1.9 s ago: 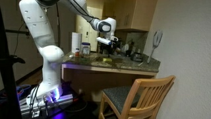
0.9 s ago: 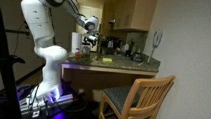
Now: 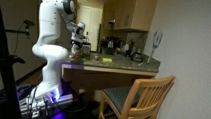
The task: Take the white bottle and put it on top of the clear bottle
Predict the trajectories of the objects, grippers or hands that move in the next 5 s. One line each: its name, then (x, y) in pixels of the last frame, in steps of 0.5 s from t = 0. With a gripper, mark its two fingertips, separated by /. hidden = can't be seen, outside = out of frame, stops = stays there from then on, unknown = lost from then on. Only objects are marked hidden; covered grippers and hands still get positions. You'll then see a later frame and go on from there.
small white bottle with orange label: (77, 53) (77, 53) (77, 53) (77, 53) (77, 53) (77, 52) (78, 52) (79, 50) (79, 44) (80, 35) (80, 31)
gripper: (79, 50)/(72, 47) (80, 51)/(74, 49) (80, 51)/(73, 50) (80, 51)/(74, 50) (79, 50)/(74, 50) (78, 51)/(75, 50) (80, 50)/(77, 49) (80, 50)/(77, 49) (80, 43)/(76, 42) (83, 32)/(78, 32) (83, 31)/(79, 31)

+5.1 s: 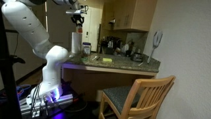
small white bottle with orange label: (80, 29) (79, 25) (82, 28) (85, 33) (86, 35) (86, 36) (86, 37) (87, 37) stops
gripper: (82, 26)/(78, 26) (81, 20)/(77, 21) (85, 25)/(81, 26) (87, 31)/(83, 31) (88, 34)/(84, 34) (88, 34)/(85, 34) (88, 35)/(85, 36) (89, 37)/(86, 37) stops

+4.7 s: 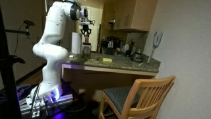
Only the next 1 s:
gripper: (89, 37)/(85, 37) (89, 37)/(84, 37) (89, 34)/(83, 33)

